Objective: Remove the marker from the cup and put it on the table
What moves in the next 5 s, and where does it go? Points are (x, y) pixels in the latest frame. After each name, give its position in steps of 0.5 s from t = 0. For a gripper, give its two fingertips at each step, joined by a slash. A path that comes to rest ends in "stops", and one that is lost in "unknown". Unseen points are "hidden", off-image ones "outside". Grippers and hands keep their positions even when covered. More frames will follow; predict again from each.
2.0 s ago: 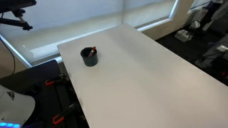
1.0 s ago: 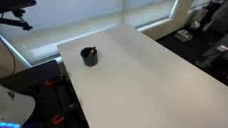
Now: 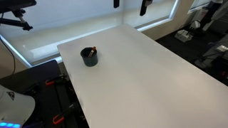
gripper: (142, 14)/(117, 7) (142, 16)/(118, 9) (141, 16)/(119, 12) (128, 20)/(109, 17) (127, 21)/(109, 18) (125, 24)/(108, 21) (117, 26)/(102, 24) (116, 27)/(102, 25) (112, 33)/(98, 31) (109, 35)/(96, 33) (107, 36)/(95, 34)

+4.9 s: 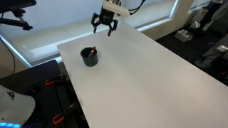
gripper: (108, 36)/(95, 33) (104, 39)/(92, 37) (104, 40)/(91, 37) (103, 44)/(90, 41) (102, 47)/(90, 43) (102, 48)/(89, 45) (101, 49)/(89, 45) (99, 50)/(91, 48) (96, 49)/(94, 49) (96, 49)/(94, 49) (98, 48)/(96, 47)

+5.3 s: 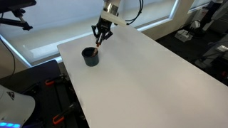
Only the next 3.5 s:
white marker with red cap: (95, 51) (99, 45) (97, 48) (94, 52) (91, 66) (87, 79) (82, 87) (75, 90)
gripper: (100, 45)/(97, 44) (102, 38)/(100, 37) (103, 35)/(100, 35) (99, 44)/(96, 43) (94, 57)/(91, 56) (92, 73)/(89, 72) (89, 79)/(85, 79) (91, 80)/(82, 79)

